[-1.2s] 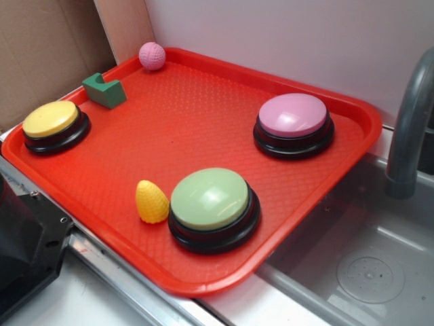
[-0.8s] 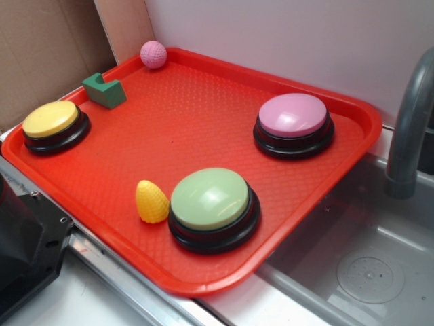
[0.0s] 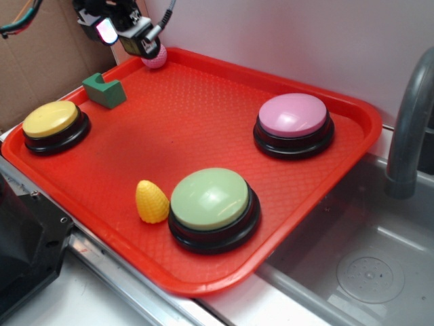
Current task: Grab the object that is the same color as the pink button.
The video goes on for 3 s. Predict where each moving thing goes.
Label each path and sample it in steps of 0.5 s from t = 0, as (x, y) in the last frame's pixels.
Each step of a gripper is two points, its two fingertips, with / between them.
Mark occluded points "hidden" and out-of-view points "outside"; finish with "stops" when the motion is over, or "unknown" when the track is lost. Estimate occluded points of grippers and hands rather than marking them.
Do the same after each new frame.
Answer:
robot's right gripper: (121, 45)/(153, 55) (123, 46)/(153, 57) (123, 46)/(153, 57) (120, 44)/(155, 44) (129, 62)/(165, 58) (137, 65)/(173, 63) (143, 65)/(170, 63)

